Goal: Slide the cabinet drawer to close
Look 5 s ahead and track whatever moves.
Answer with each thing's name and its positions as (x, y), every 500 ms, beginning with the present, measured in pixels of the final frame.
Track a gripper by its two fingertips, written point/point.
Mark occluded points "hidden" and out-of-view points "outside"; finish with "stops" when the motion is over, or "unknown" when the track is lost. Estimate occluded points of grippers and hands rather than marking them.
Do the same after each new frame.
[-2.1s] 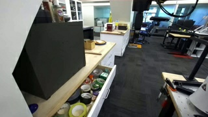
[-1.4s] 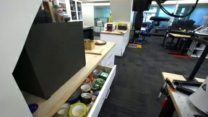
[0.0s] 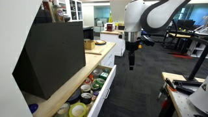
white drawer with tape rolls: (92, 92) (92, 92) (92, 92) (92, 92) (92, 92) (92, 92) (92, 92) (92, 92) (91, 92) (89, 92) (85, 91)
gripper: (130, 62)/(131, 69) (130, 63)/(131, 70) (128, 68)/(127, 75) (125, 76)/(123, 83) (120, 80)/(118, 87) (116, 83)/(113, 91) (112, 85)/(109, 92) (111, 86)/(108, 94) (109, 86)/(105, 93) (106, 85)/(103, 92) (102, 83)/(98, 90)

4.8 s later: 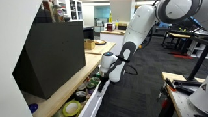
white drawer with tape rolls: (86, 91) (82, 91) (80, 91) (78, 91) (78, 91) (78, 91) (78, 91) (78, 90) (77, 90) stops
gripper: (104, 84)/(100, 91) (98, 81)/(94, 88) (93, 78)/(89, 85) (95, 80)/(91, 87) (98, 81)/(94, 88) (100, 82)/(96, 89) (97, 83)/(94, 90) (94, 82)/(90, 89) (92, 82)/(89, 89) (90, 81)/(87, 88) (89, 81)/(85, 88)

